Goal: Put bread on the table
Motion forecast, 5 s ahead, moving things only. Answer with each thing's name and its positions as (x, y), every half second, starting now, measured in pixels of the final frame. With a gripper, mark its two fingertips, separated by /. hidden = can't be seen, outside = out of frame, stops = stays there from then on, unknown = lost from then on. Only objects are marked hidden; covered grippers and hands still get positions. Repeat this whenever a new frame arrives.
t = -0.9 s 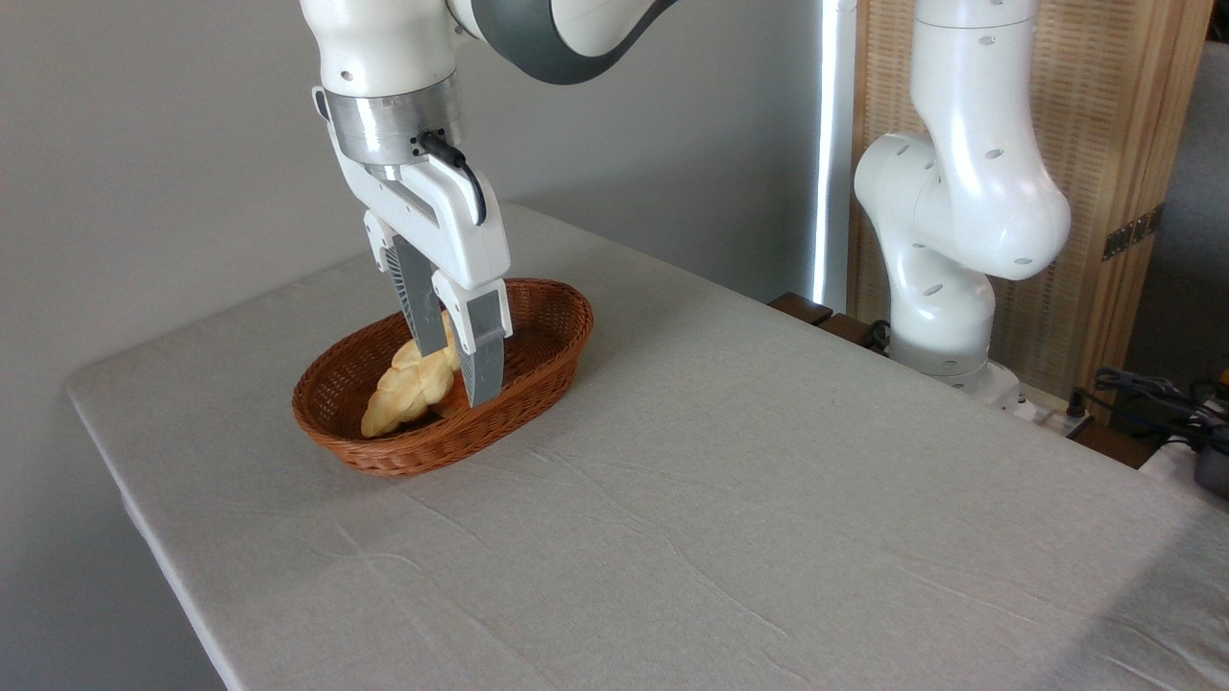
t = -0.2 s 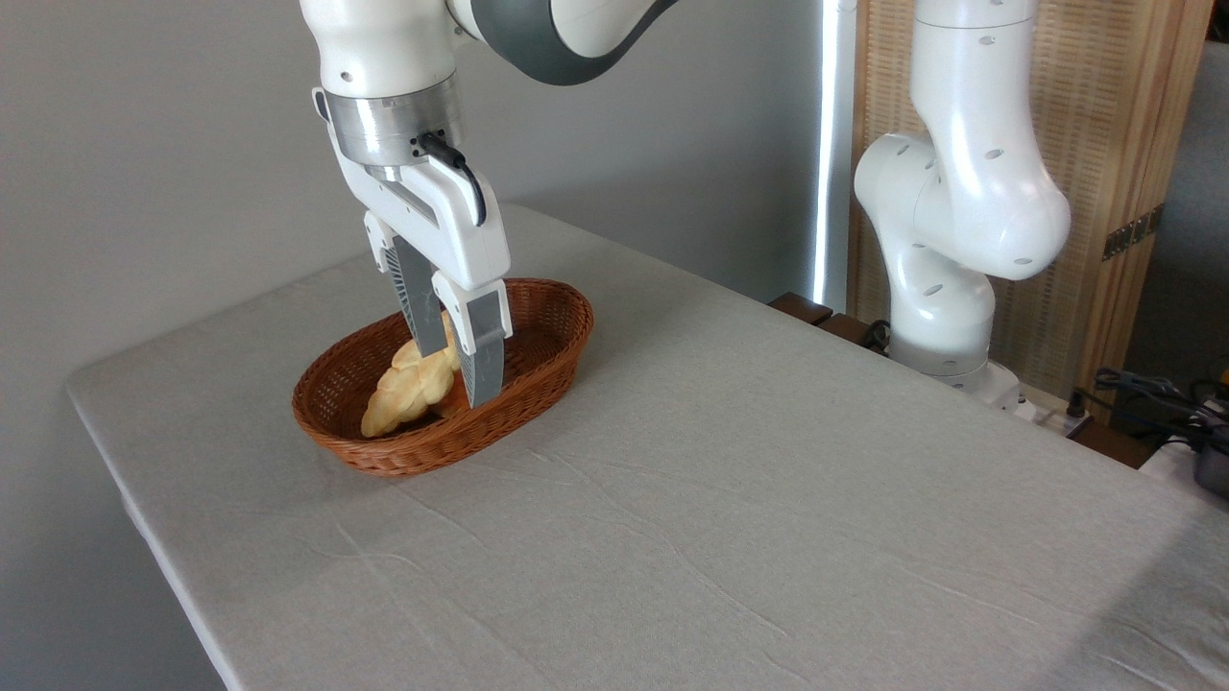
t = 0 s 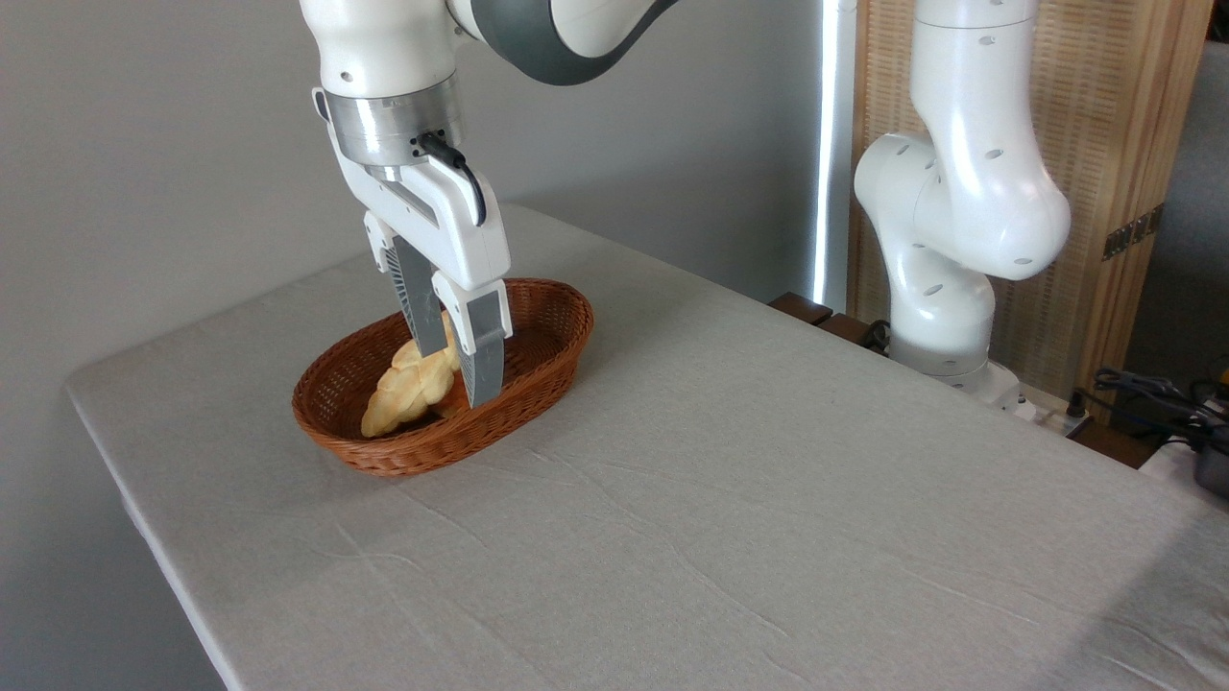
white gripper with gray fingers: (430, 353)/(484, 403) (430, 353)/(484, 403) (430, 353)/(484, 403) (430, 353)/(484, 403) (430, 353)/(484, 403) (429, 359)/(478, 409) (427, 365)/(470, 415) (420, 369)/(460, 415) (413, 372)/(450, 416) (409, 375)/(440, 413) (405, 370)/(428, 399)

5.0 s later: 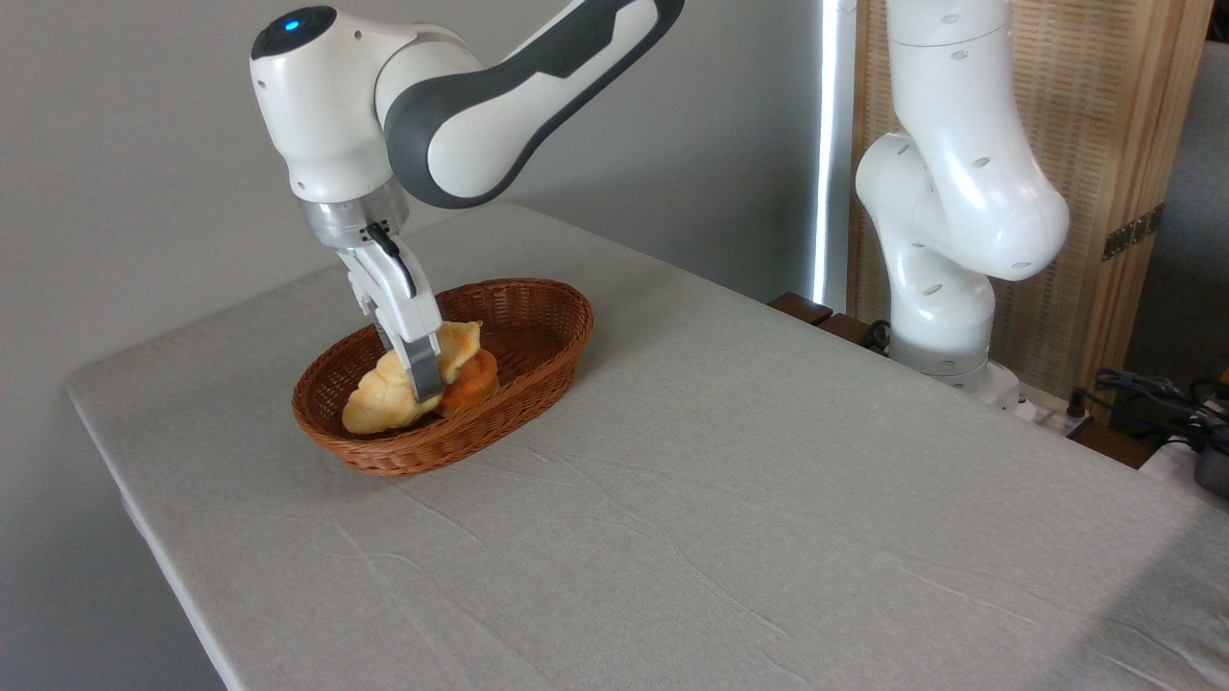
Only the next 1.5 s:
golden croissant: (409, 378) (427, 325) (471, 341) (532, 403)
white gripper with gray fingers: (405, 370)/(428, 399) (419, 312)/(449, 344) (458, 325)/(498, 360) (513, 388)/(566, 424)

